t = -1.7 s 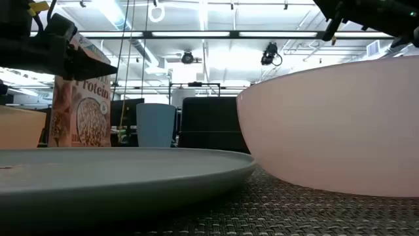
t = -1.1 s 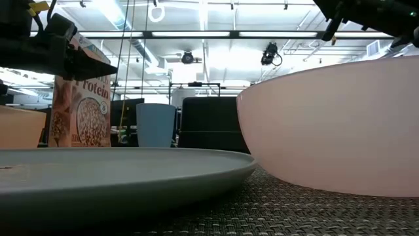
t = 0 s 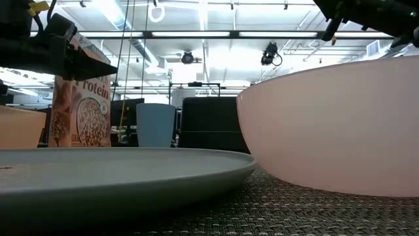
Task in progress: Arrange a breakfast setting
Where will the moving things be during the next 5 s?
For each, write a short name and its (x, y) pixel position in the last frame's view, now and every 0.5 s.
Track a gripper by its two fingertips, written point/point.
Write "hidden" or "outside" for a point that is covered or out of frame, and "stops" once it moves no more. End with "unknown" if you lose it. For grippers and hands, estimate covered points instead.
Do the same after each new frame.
robot's left gripper: (116, 71)/(116, 70) (116, 71)/(116, 70) (117, 66)/(117, 65) (116, 45)/(116, 44) (115, 39)/(115, 39) (102, 3)/(101, 2) (112, 15)/(112, 15) (59, 60)/(59, 60) (44, 74)/(53, 73) (45, 78)/(64, 79) (51, 78)/(73, 76)
robot's right gripper: outside outside outside outside (304, 34)/(303, 36) (310, 38)/(309, 39) stops

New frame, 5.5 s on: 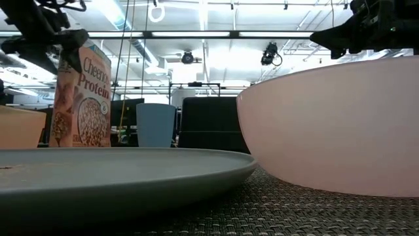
Cheerios Protein cereal box: (82, 97) (86, 97) (89, 97) (89, 97) (89, 97) (90, 97) (87, 97) (95, 80) (134, 43) (164, 16) (173, 14)
robot's left gripper: (62, 73)/(84, 71) (71, 73)/(92, 75) (83, 71)/(103, 76) (76, 96)/(96, 101) (71, 108)/(86, 112) (66, 118)/(82, 123) (70, 119)/(79, 120) (81, 104)/(90, 106) (117, 58)/(123, 58) (126, 16)/(126, 12) (127, 8)/(123, 2)
robot's right gripper: (310, 37)/(309, 39) (310, 37)/(309, 39) (310, 37)/(309, 39) (310, 37)/(309, 39) (310, 38)/(309, 39) (310, 38)/(309, 39) (310, 38)/(309, 39) (310, 38)/(309, 39) (311, 23)/(310, 25) (305, 31)/(304, 33) (301, 28)/(300, 30)

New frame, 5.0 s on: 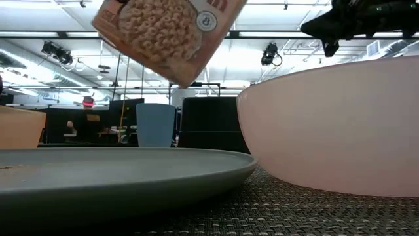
Cheerios Protein cereal box: (173, 14) (168, 11) (140, 22) (121, 24) (143, 30) (162, 34) (165, 34) (164, 34) (170, 38) (178, 45) (180, 48)
robot's left gripper: (127, 8)/(123, 2) outside outside outside outside outside outside outside outside outside outside
robot's right gripper: (301, 28)/(300, 30) (304, 46)/(303, 48) (311, 37)/(310, 40) (312, 37)/(311, 40) outside outside outside outside outside stops

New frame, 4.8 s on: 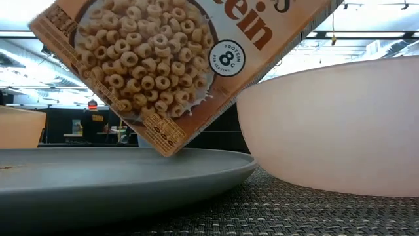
Cheerios Protein cereal box: (181, 48) (177, 47) (175, 47) (171, 47) (166, 44) (170, 42) (173, 43) (162, 42) (147, 36) (131, 27) (137, 35)
robot's left gripper: outside (56, 18)/(28, 0) (57, 52)/(17, 32) (49, 59)/outside (72, 51)/(39, 30) (88, 73)/(61, 68) (96, 74)/(76, 71) (87, 53)/(67, 44) (62, 42)/(36, 28) (46, 26)/(12, 10) (42, 31)/(6, 15)

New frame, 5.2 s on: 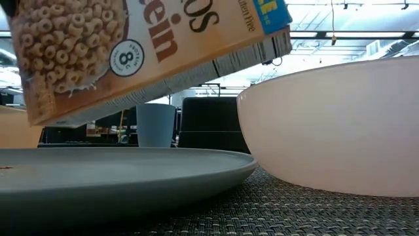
Cheerios Protein cereal box: (139, 39) (175, 38) (181, 49) (186, 53) (191, 43) (193, 39) (195, 39) (202, 43) (196, 44) (191, 44) (182, 48)
pale pink bowl: (340, 127) (340, 127) (342, 126) (348, 120) (352, 126) stops
robot's left gripper: (47, 28)/(12, 14) (70, 18)/(35, 3) (66, 24)/(31, 8) (67, 27)/(32, 11) (85, 18)/(56, 3) (85, 18)/(56, 3) (87, 19)/(58, 4) (101, 21)/(71, 5) outside (78, 32)/(48, 17) (67, 63)/(28, 47)

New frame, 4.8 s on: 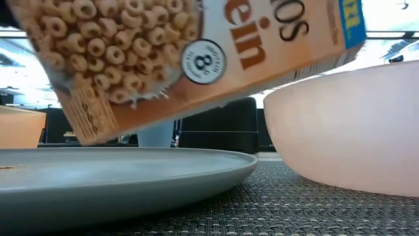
Cheerios Protein cereal box: (180, 48) (185, 48) (177, 49) (183, 47) (182, 47) (200, 35) (216, 33) (211, 28) (209, 33) (215, 34) (217, 34)
robot's left gripper: (76, 50)/(45, 34) (65, 55)/(22, 38) (48, 78)/outside (76, 69)/(30, 54) (57, 55)/outside (97, 26)/outside (107, 20)/(88, 11) (107, 22)/(99, 20) (105, 28)/(101, 32) (101, 41)/(91, 42) (101, 36)/(88, 33)

